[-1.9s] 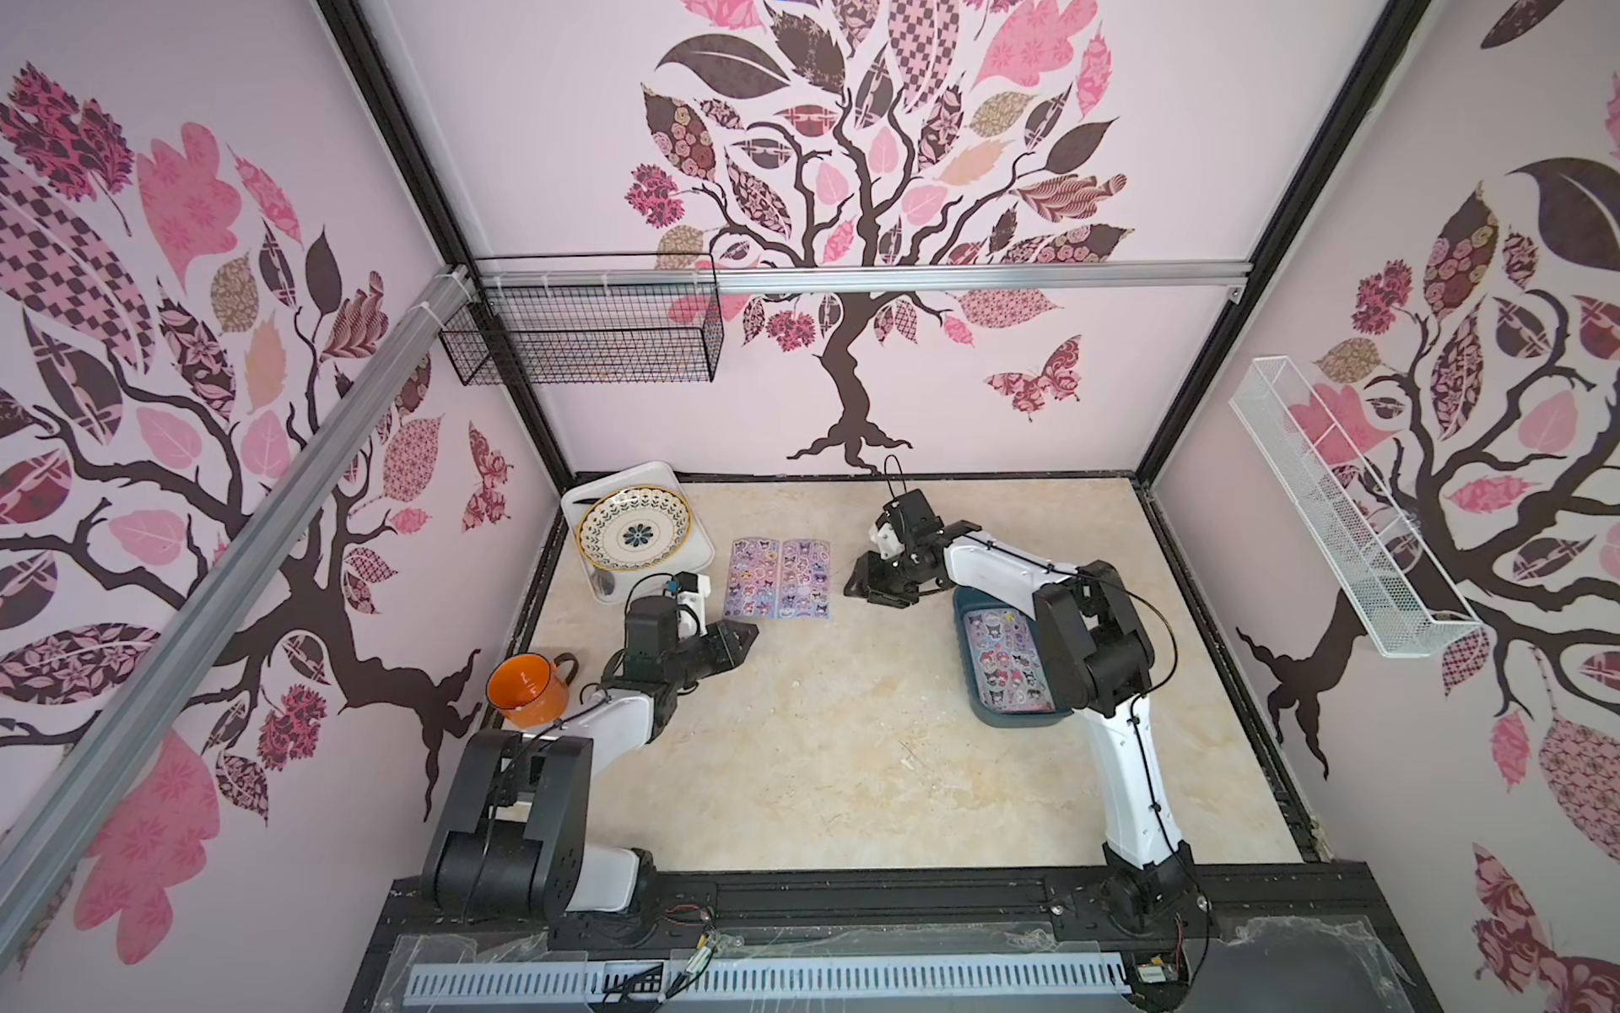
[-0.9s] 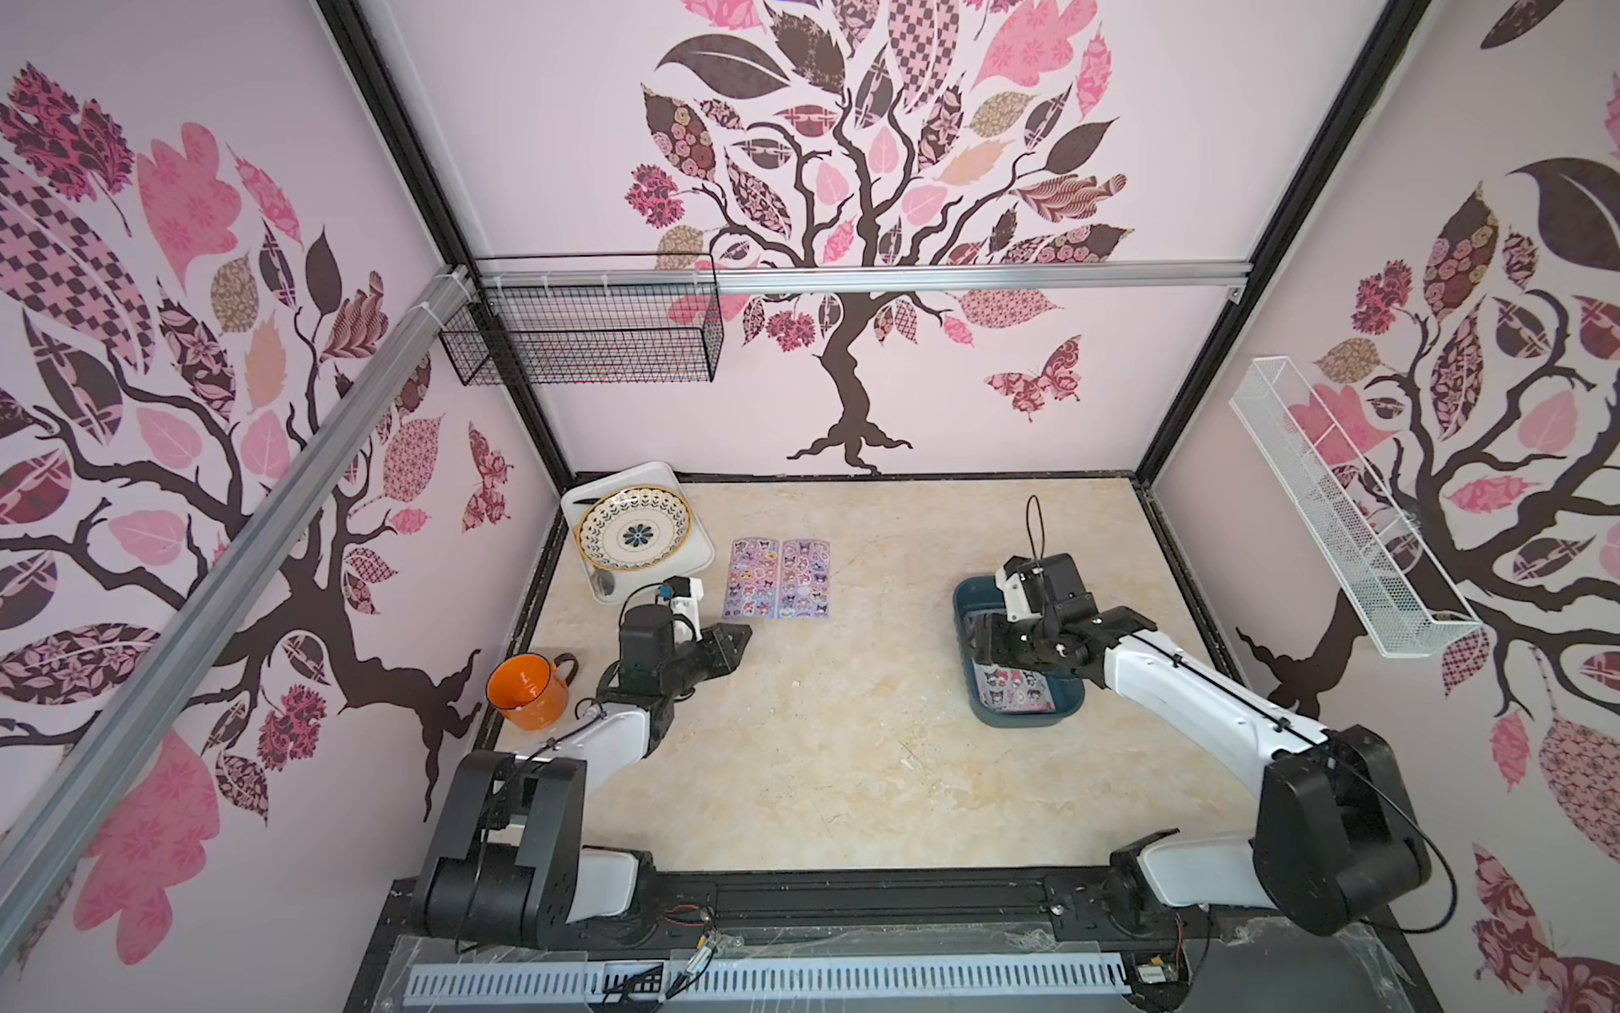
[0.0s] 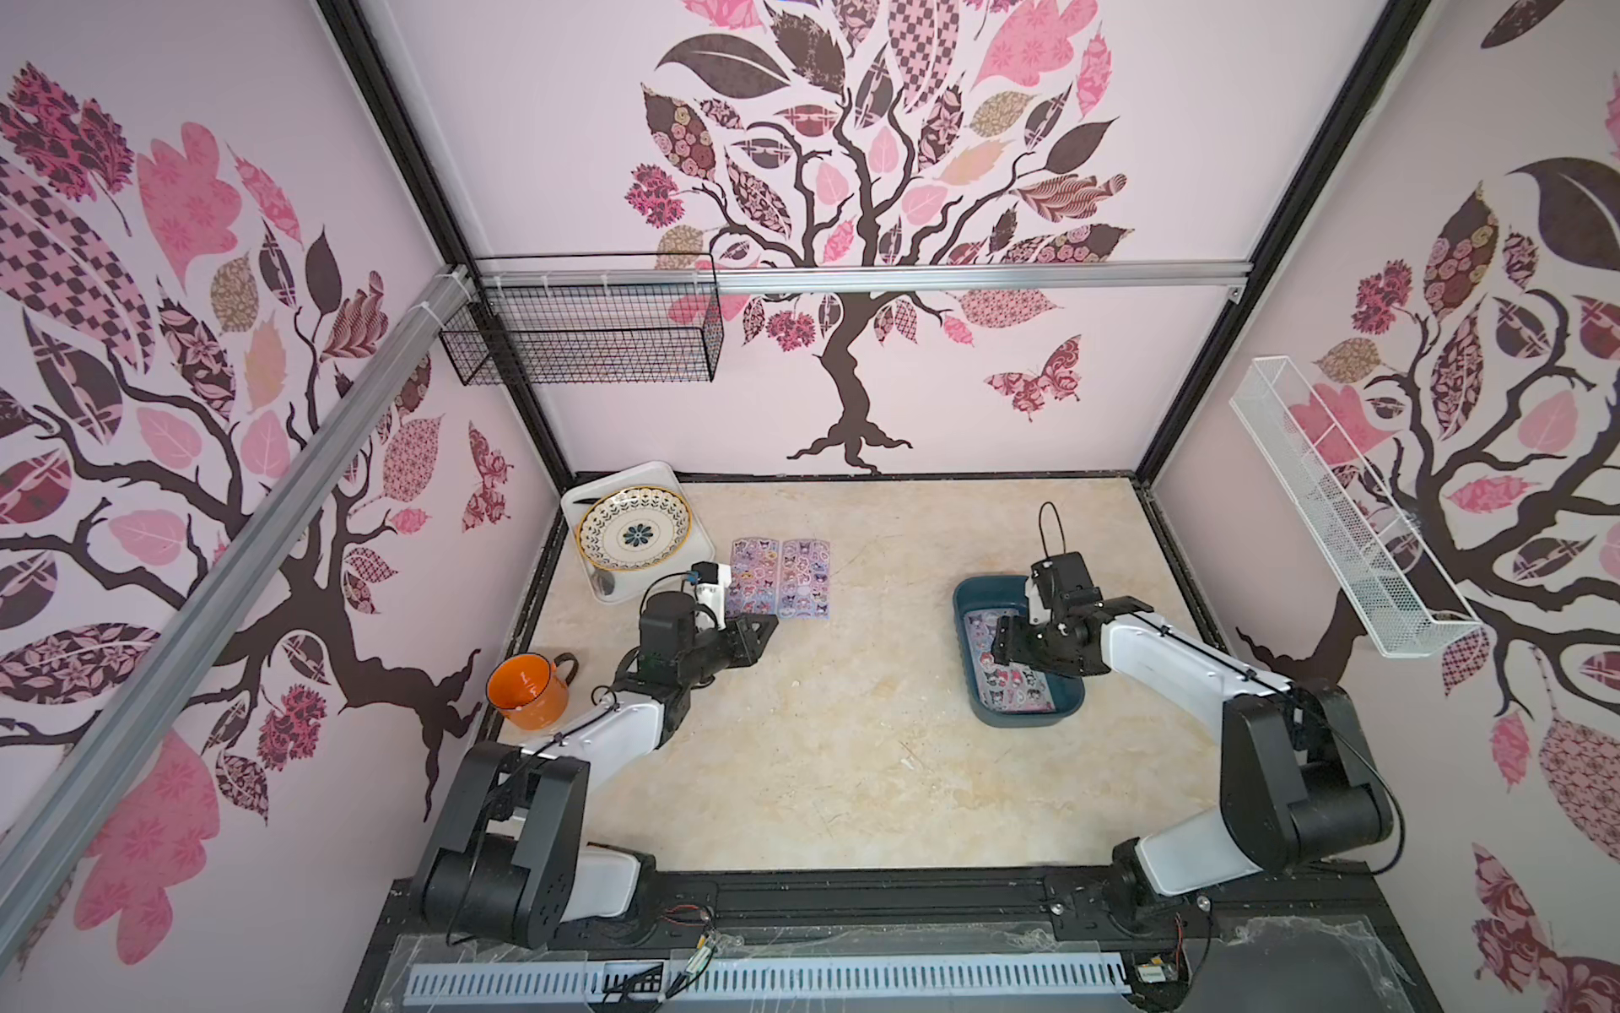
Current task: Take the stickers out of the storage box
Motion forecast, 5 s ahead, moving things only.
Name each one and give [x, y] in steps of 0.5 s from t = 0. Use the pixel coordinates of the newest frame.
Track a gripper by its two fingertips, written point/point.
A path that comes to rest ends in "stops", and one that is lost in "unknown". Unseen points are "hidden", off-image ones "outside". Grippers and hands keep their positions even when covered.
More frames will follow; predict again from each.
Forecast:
colourful sticker sheet: [1007, 661] [1007, 661] [1007, 661] [1007, 661] [1007, 661] [1004, 661] [1002, 659] [997, 656] [993, 617] [990, 577] [969, 576]
robot's left gripper: [771, 623]/[779, 622] [789, 614]/[795, 613] [809, 619]/[815, 618] [813, 629]/[819, 628] [814, 632]/[820, 631] [815, 633]/[821, 633] [816, 633]/[821, 632] [816, 634]/[822, 633] [817, 638]/[823, 637] [851, 580]/[857, 580] [888, 529]/[894, 530]
robot's right gripper: [993, 650]/[1039, 659] [986, 647]/[1032, 654] [979, 648]/[1025, 653] [977, 656]/[1023, 657] [978, 658]/[1032, 657] [972, 653]/[1028, 649] [979, 652]/[1017, 650] [989, 647]/[1012, 646] [1003, 627]/[1017, 628] [982, 567]/[997, 570] [966, 564]/[977, 569]

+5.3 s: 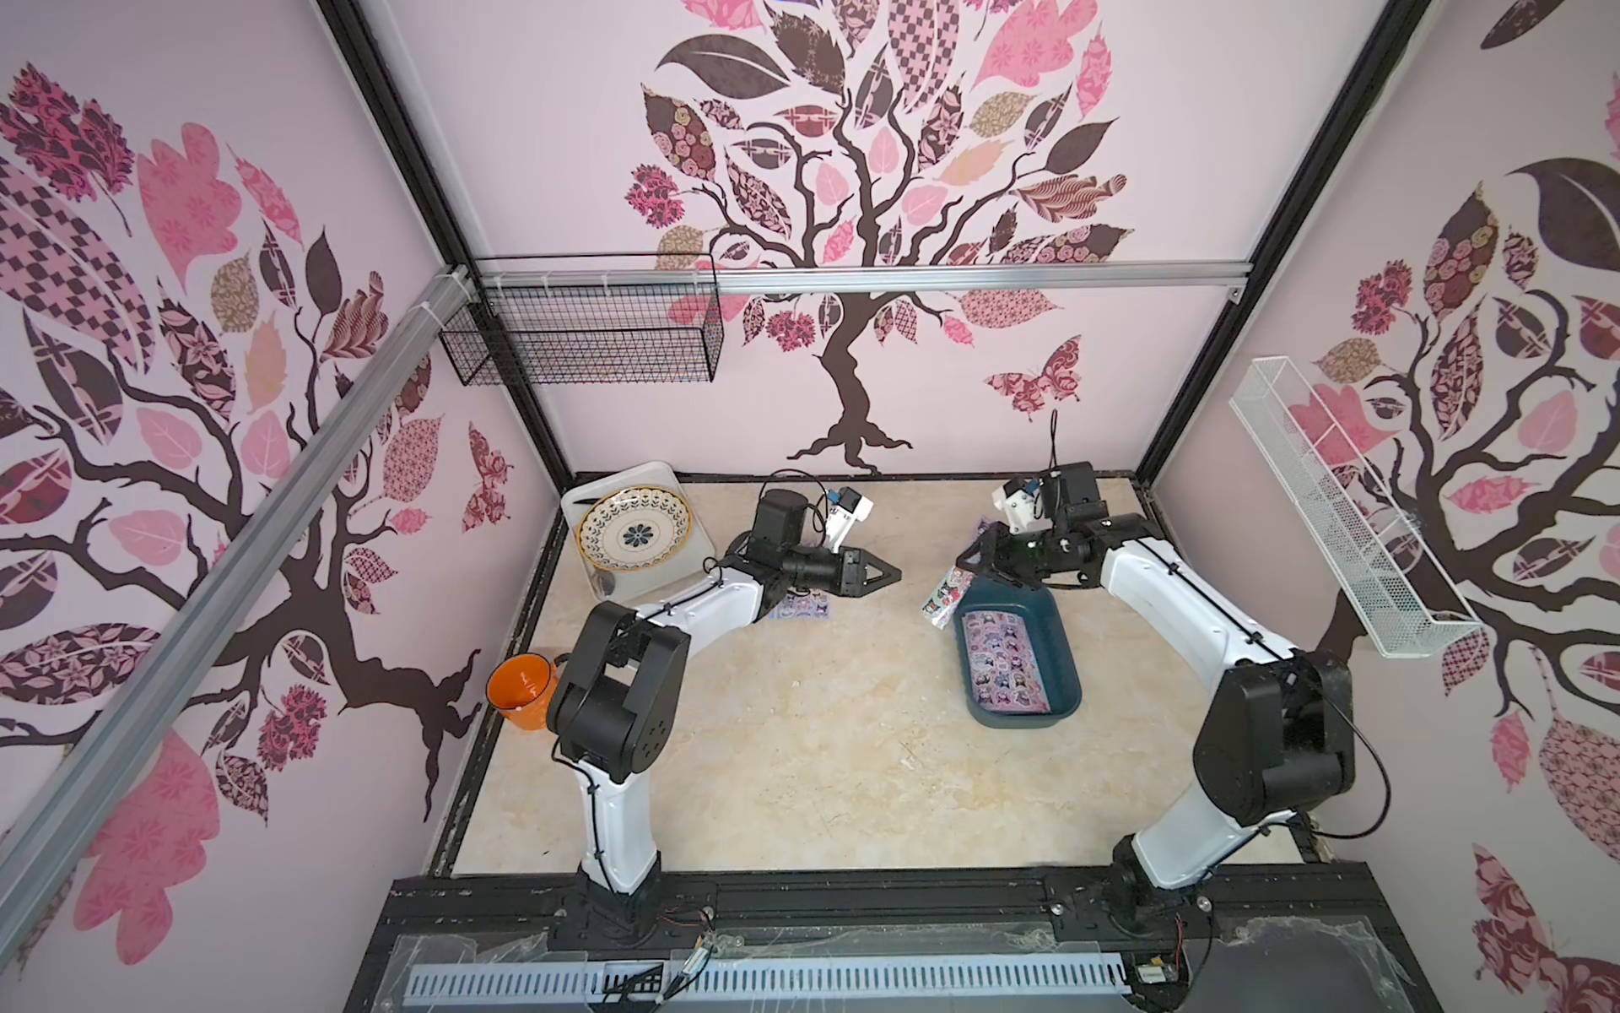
colourful sticker sheet: [957, 575] [942, 577] [927, 579] [923, 578] [921, 573] [916, 559] [902, 532] [896, 519] stops
robot's left gripper: [893, 575]/[900, 576] [901, 585]/[906, 587] [902, 585]/[906, 587] [907, 590]/[911, 591] [911, 592]/[912, 592] [903, 581]/[903, 581] [885, 557]/[886, 557] [892, 533]/[892, 533] [878, 525]/[878, 524] stops
robot's right gripper: [956, 562]/[967, 567] [927, 572]/[937, 577] [917, 570]/[927, 574] [914, 566]/[924, 571] [914, 563]/[924, 568] [909, 553]/[933, 567] [910, 529]/[931, 551] [905, 504]/[914, 531] [905, 501]/[910, 524] [906, 502]/[908, 521] [911, 530]/[912, 532]

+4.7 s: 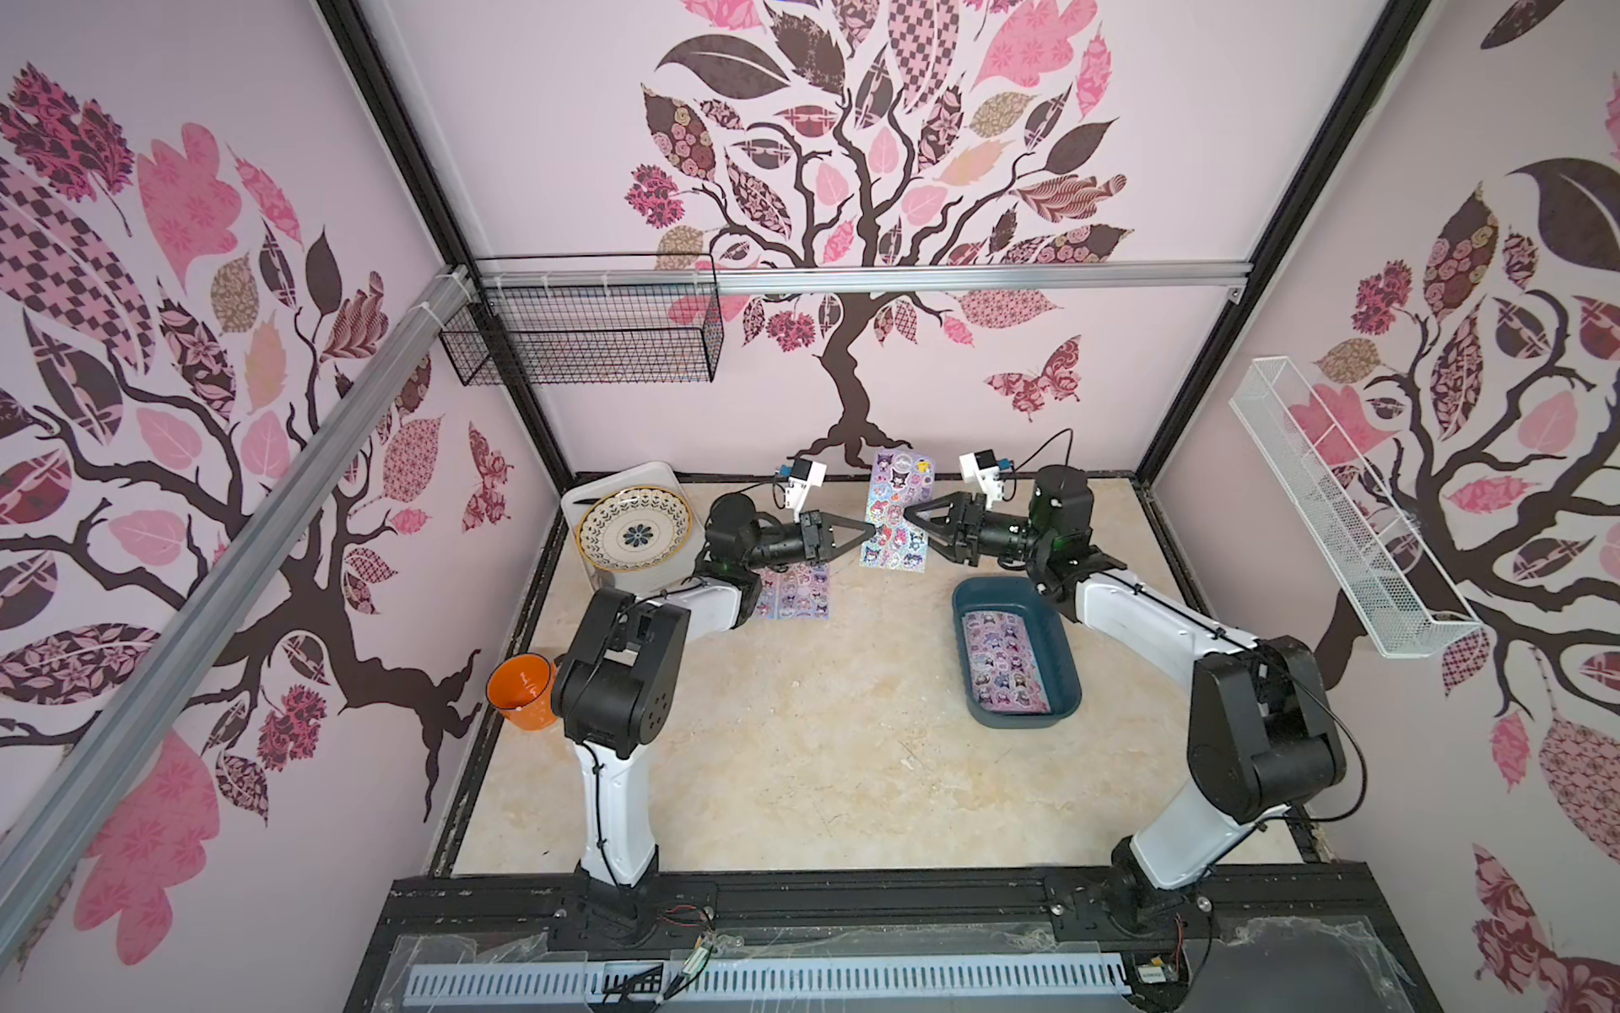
colourful sticker sheet: [896, 509] [899, 522] [906, 527] [894, 554] [868, 574] [875, 582] [870, 582] stops
robot's left gripper: [874, 530]/[874, 530] [877, 541]/[877, 541] [873, 552]/[875, 551] [834, 554]/[838, 553] stops
robot's right gripper: [906, 512]/[909, 526] [914, 536]/[914, 536] [918, 542]/[918, 543] [885, 568]/[886, 568] [865, 584]/[866, 584] [891, 594]/[891, 594] [880, 596]/[880, 596] [872, 591]/[877, 593] stops

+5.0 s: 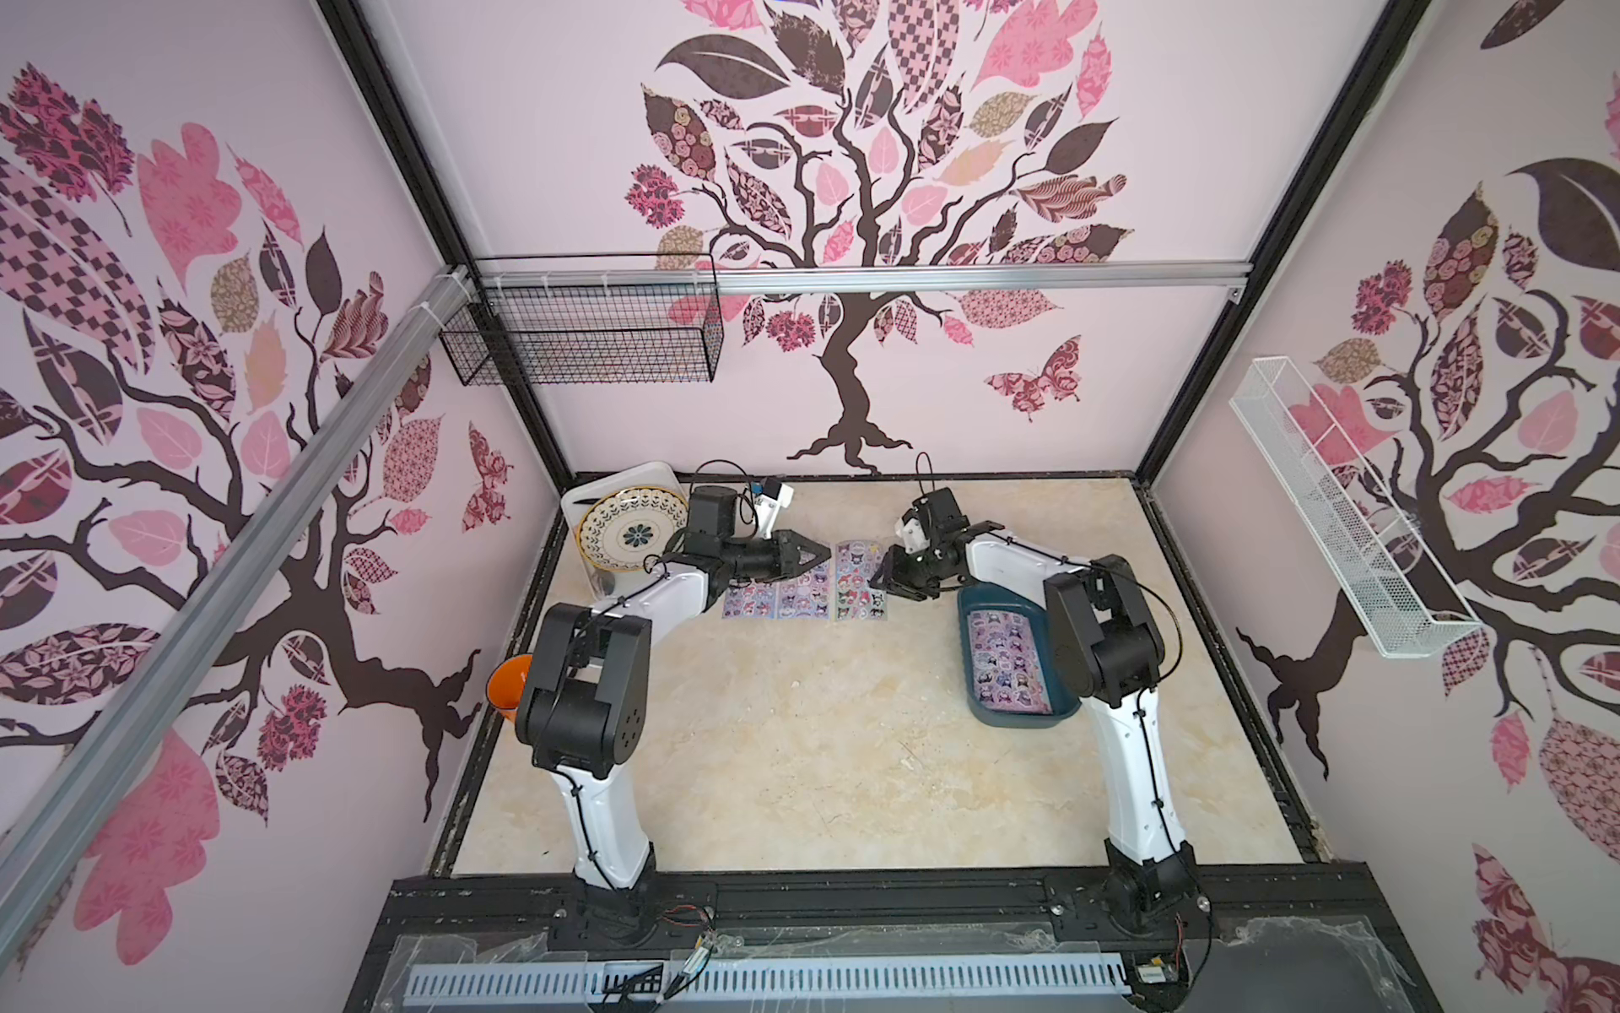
purple sticker sheet: [1007, 661] [1007, 661] [1007, 661] [1007, 661] [1007, 661] [1007, 661] [1007, 661] [1003, 661] [1004, 631] [1007, 593] [973, 565]
robot's left gripper: [825, 555]/[830, 554] [825, 553]/[830, 552] [826, 551]/[830, 549] [825, 550]/[830, 549] [825, 550]/[830, 549] [825, 549]/[830, 548] [825, 550]/[830, 549] [825, 550]/[830, 548] [825, 548]/[830, 547] [833, 548]/[839, 547] [887, 548]/[892, 547]
robot's right gripper: [872, 584]/[888, 589] [886, 587]/[902, 593] [889, 567]/[907, 573] [952, 575]/[978, 580] [989, 641]/[1037, 648] [978, 651]/[1034, 655] [977, 653]/[1027, 654] [989, 653]/[1015, 653] [996, 642]/[1008, 643] [1002, 603]/[1014, 604] [964, 551]/[973, 555]

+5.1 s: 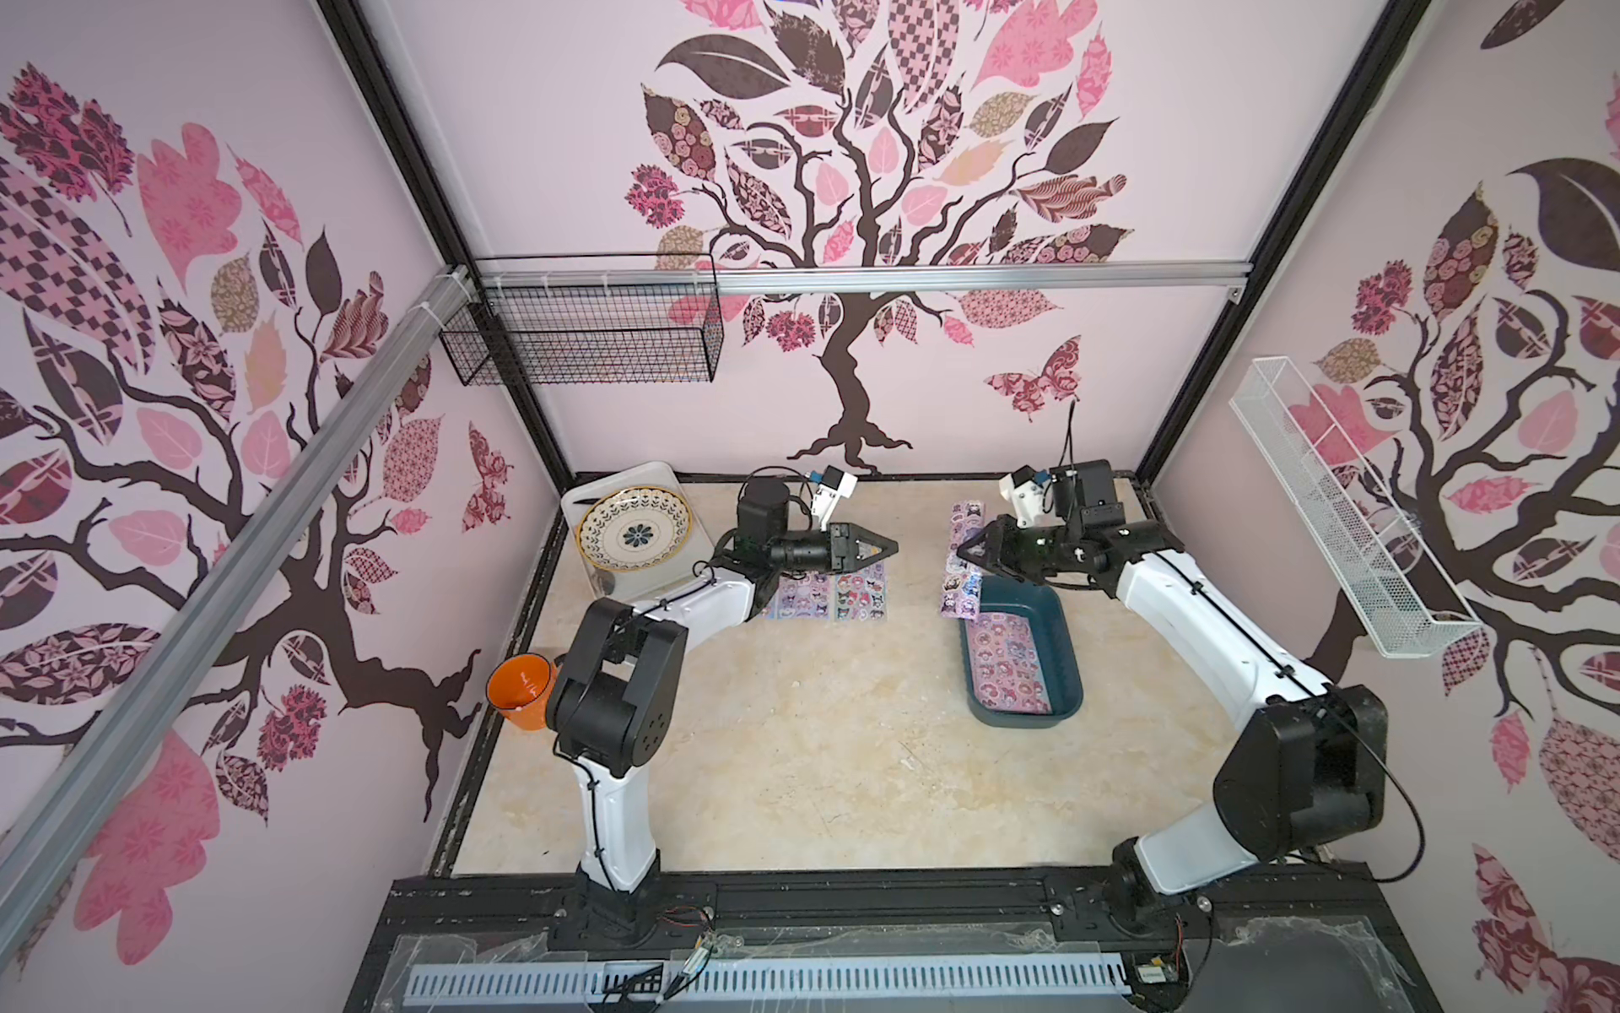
purple sticker sheet: [964, 560] [944, 539] [941, 541] [935, 541] [929, 539] [896, 524] [899, 519] [896, 517] [906, 526] [915, 537] [924, 550]
robot's left gripper: [893, 550]/[897, 548] [918, 543]/[921, 541] [923, 548]/[925, 545] [924, 543]/[925, 540] [916, 539]/[916, 539] [885, 525]/[885, 524] [885, 519]/[885, 518] [872, 521]/[872, 520] [875, 529]/[875, 529] [886, 540]/[886, 539] [868, 554]/[872, 549]
robot's right gripper: [958, 551]/[967, 556] [941, 530]/[948, 535] [938, 528]/[944, 534] [934, 533]/[941, 539] [929, 530]/[949, 549] [913, 516]/[926, 546] [899, 515]/[906, 542] [902, 510]/[906, 531] [907, 528]/[909, 533] [912, 540]/[912, 540] [916, 553]/[916, 554]

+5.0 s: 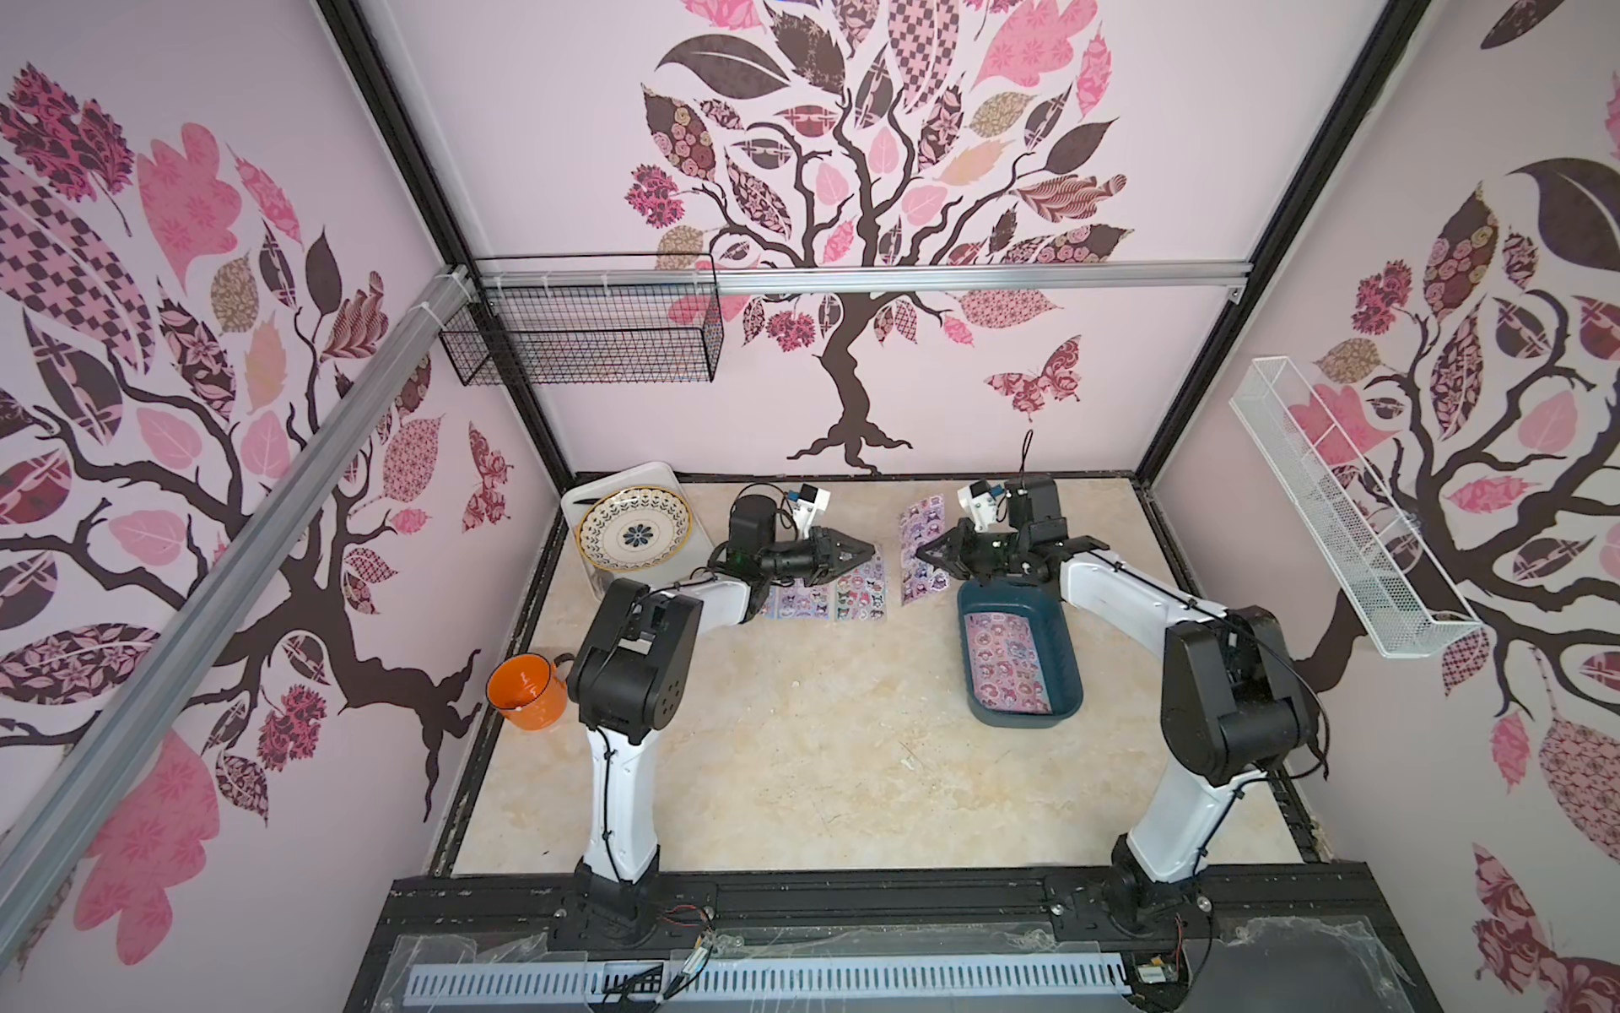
robot's right gripper: [916, 554]/[916, 554] [900, 558]/[900, 559] [913, 577]/[913, 577] [917, 577]/[917, 578] [910, 573]/[920, 579] [923, 575]/[938, 583] [941, 569]/[960, 577] [987, 604]/[1011, 612] [1015, 667]/[1070, 680] [1001, 652]/[1060, 664] [1000, 661]/[1057, 671]

